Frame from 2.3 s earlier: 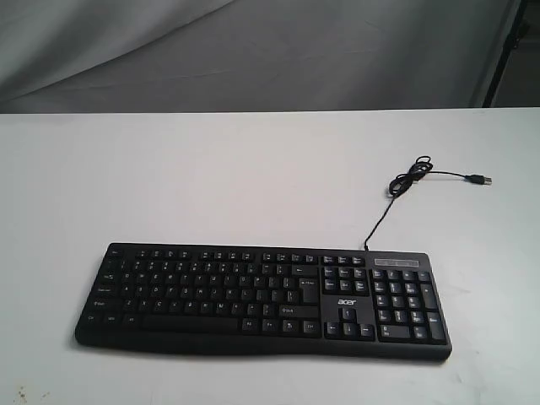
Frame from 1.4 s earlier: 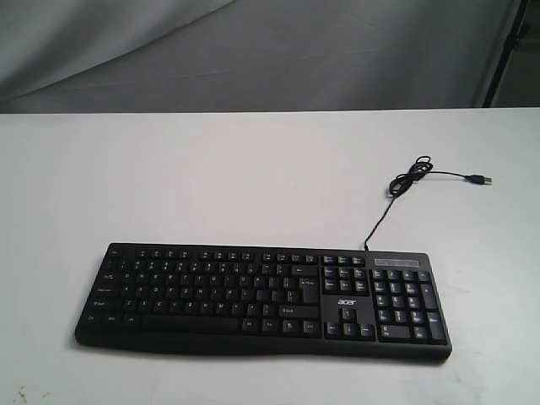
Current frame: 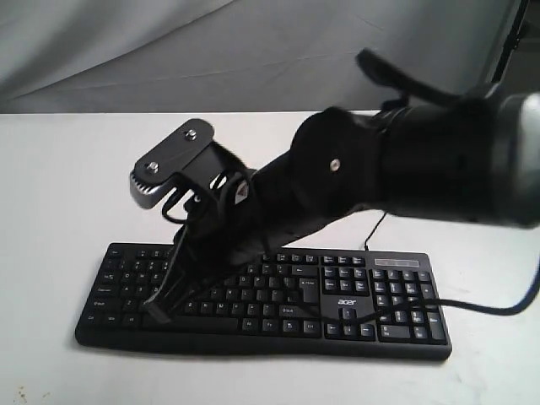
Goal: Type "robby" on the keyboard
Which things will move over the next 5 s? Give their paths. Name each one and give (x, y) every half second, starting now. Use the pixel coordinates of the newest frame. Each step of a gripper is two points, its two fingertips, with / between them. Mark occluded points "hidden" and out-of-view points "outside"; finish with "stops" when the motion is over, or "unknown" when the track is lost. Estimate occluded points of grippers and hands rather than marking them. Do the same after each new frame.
robot's right gripper: (174, 259)/(174, 259) (145, 247)/(145, 247) (163, 255)/(163, 255) (162, 261)/(162, 261) (164, 266)/(164, 266) (163, 264)/(163, 264) (233, 259)/(233, 259) (243, 267)/(243, 267) (240, 269)/(240, 269) (241, 273)/(241, 273) (188, 270)/(188, 270)

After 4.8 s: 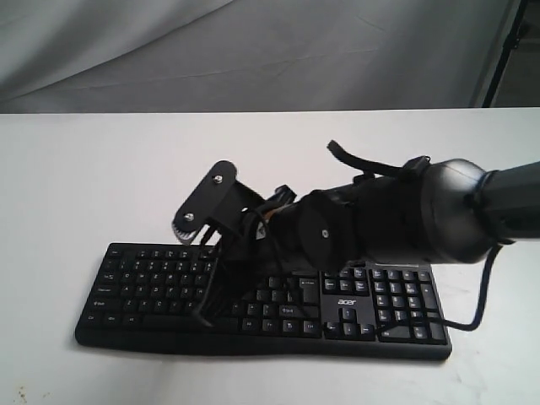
robot's right gripper: (218, 255)/(218, 255) (177, 299)/(177, 299) (176, 300)/(176, 300) (185, 301)/(185, 301) (182, 294)/(182, 294) (185, 301)/(185, 301) (192, 247)/(192, 247) (194, 251)/(194, 251) (194, 263)/(194, 263) (194, 268)/(194, 268) (193, 268)/(193, 268)

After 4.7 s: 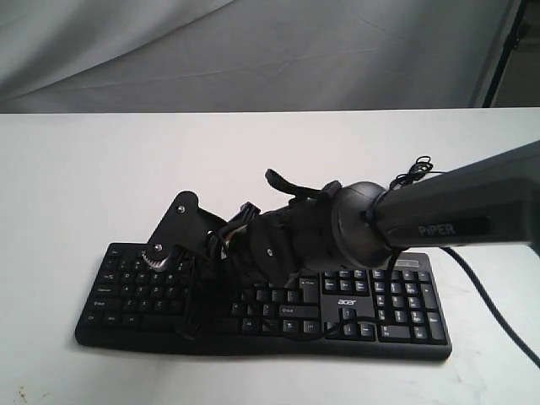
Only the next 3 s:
robot's right gripper: (196, 272)/(196, 272) (188, 239)/(188, 239) (359, 182)/(359, 182) (529, 159)/(529, 159) outside outside outside

